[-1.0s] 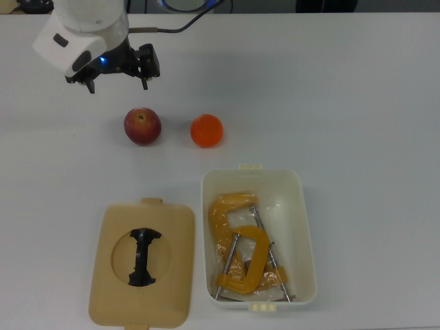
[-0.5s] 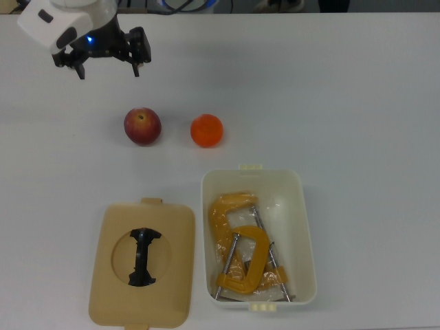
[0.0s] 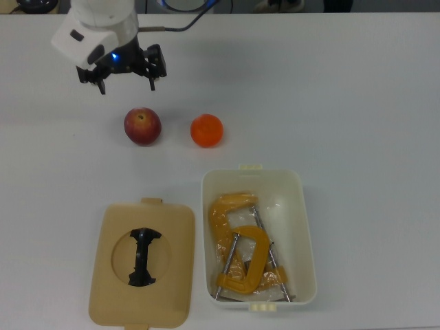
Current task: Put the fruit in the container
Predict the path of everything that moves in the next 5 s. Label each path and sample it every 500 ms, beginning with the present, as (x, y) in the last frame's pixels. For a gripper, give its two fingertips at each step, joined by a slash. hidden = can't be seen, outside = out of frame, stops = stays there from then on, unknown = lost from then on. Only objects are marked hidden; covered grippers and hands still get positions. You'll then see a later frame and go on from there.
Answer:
red apple: (142, 126) (142, 126) (141, 126) (145, 130) (155, 140) (198, 174) (226, 205) (232, 213) stops
gripper: (105, 90)/(150, 87) (121, 117)/(163, 112) (118, 125)/(157, 119) (122, 125)/(155, 120) (117, 135)/(156, 131) (190, 177)/(232, 170) (199, 187)/(245, 179) (180, 111)/(223, 102) (182, 107)/(220, 95) (183, 124)/(219, 112) (189, 130)/(218, 120)

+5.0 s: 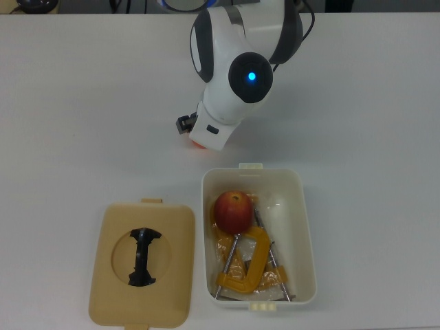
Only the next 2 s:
orange fruit: (205, 132) (199, 124) (206, 149) (228, 184) (240, 188)
gripper: (189, 130)/(218, 120) (182, 121)/(212, 113) (185, 144)/(222, 140) (211, 181)/(248, 180) (198, 126)/(246, 124)

